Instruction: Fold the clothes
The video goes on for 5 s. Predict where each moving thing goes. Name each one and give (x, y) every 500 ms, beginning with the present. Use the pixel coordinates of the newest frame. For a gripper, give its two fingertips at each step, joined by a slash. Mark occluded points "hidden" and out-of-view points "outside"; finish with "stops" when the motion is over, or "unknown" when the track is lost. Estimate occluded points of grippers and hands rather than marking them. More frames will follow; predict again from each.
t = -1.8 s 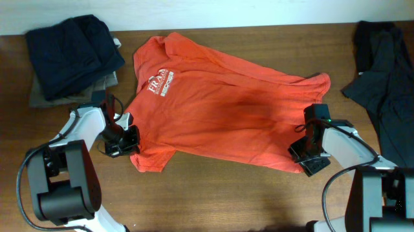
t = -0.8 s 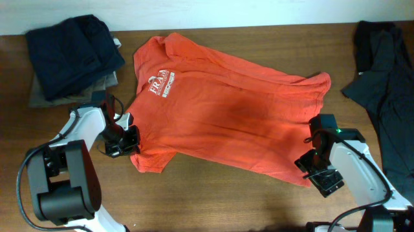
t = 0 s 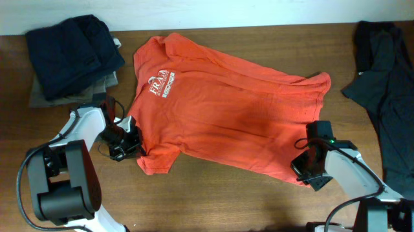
orange T-shirt: (219, 110) (221, 117) (222, 125) (222, 130) (221, 134) (219, 138) stops
robot's left gripper: (144, 154)/(144, 154) (145, 167)/(145, 167) (146, 177)/(146, 177) (148, 193)/(148, 193) (147, 206)/(148, 206) (138, 205)/(154, 194) (134, 116)/(151, 109) (144, 89)/(160, 84) (147, 93)/(162, 88) (151, 90)/(163, 86) (159, 68)/(161, 67)
robot's right gripper: (303, 178)/(303, 178) (305, 177)/(305, 178) (325, 178)/(325, 178) (333, 171)/(333, 171) (334, 168)/(334, 168) (338, 153)/(345, 165) (329, 113)/(345, 135) (313, 104)/(330, 123) (305, 104)/(323, 121) stops

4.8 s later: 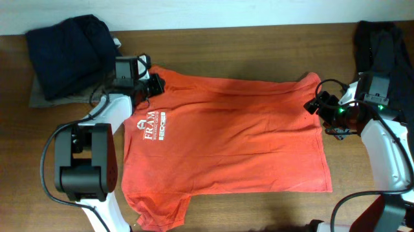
orange T-shirt: (219, 139) (219, 139) (219, 139) (218, 137) (218, 134) (218, 132) stops
robot's left gripper: (160, 82)/(163, 81) (157, 62)/(159, 62) (148, 81)/(161, 77) (166, 77)/(167, 77) (165, 45)/(166, 45) (162, 49)/(162, 49) (154, 43)/(154, 43) (153, 41)/(154, 41) (155, 48)/(155, 47) stops
robot's right gripper: (305, 105)/(323, 123) (305, 106)/(323, 124) (304, 107)/(323, 125) (304, 107)/(323, 125) (302, 111)/(320, 129) (299, 112)/(316, 129) (299, 83)/(300, 84) (296, 72)/(296, 72) (302, 64)/(302, 64) (299, 69)/(299, 69) (296, 71)/(296, 71)

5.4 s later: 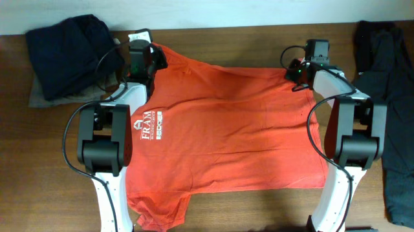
orange T-shirt: (218, 130) (218, 129) (218, 129) (218, 125) (218, 120) stops
robot's left gripper: (155, 47)/(156, 47) (159, 49)/(159, 49) (156, 48)/(156, 48) (157, 40)/(157, 40) (152, 27)/(158, 26) (143, 28)/(160, 23) (146, 66)/(172, 60) (146, 73)/(172, 67) stops
robot's right gripper: (293, 73)/(293, 73) (293, 66)/(293, 66) (293, 66)/(293, 67) (292, 60)/(295, 62) (288, 54)/(308, 63) (311, 38)/(340, 50) (292, 84)/(320, 96) (298, 134)/(299, 135) (293, 160)/(293, 160) (296, 160)/(296, 160) (313, 172)/(313, 172)

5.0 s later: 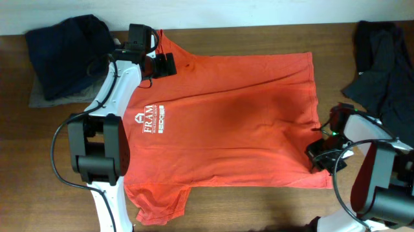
robot's left gripper: (146, 73)/(172, 66) (146, 72)/(172, 66) (145, 71)/(171, 65) (148, 68)/(173, 61) (159, 56)/(182, 49) (163, 64)/(184, 55) (164, 66)/(183, 56) (165, 62)/(180, 53) (165, 60)/(176, 54) (163, 61)/(174, 54) (166, 61)/(171, 58)
robot's right gripper: (313, 172)/(313, 172) (322, 174)/(322, 174) (337, 172)/(337, 172) (332, 149)/(342, 162) (318, 138)/(331, 152) (312, 135)/(326, 149) stops

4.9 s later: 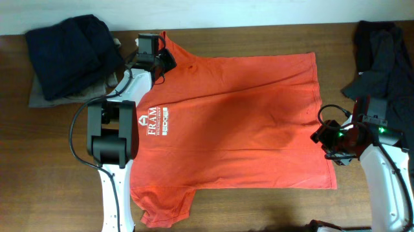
robot's left gripper: (165, 61)/(172, 57) (169, 58)/(171, 57) (175, 43)/(175, 43) (191, 46)/(191, 46) (191, 42)/(194, 41) (179, 51)/(201, 44) (147, 48)/(162, 37) (159, 50)/(171, 39) (158, 52)/(169, 41) (156, 44)/(166, 34) (158, 51)/(168, 41)

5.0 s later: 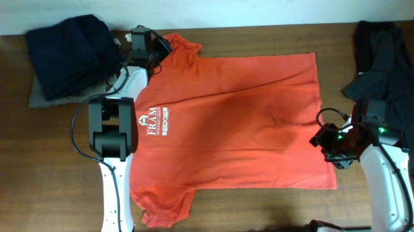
robot's left gripper: (158, 51)/(168, 41) (161, 49)/(167, 43) (164, 45)/(164, 44) (160, 34)/(160, 34) (134, 32)/(145, 20) (146, 39)/(156, 29) (138, 44)/(143, 41) (159, 42)/(159, 42) (188, 44)/(188, 44) (180, 51)/(180, 51) (181, 52)/(181, 52)

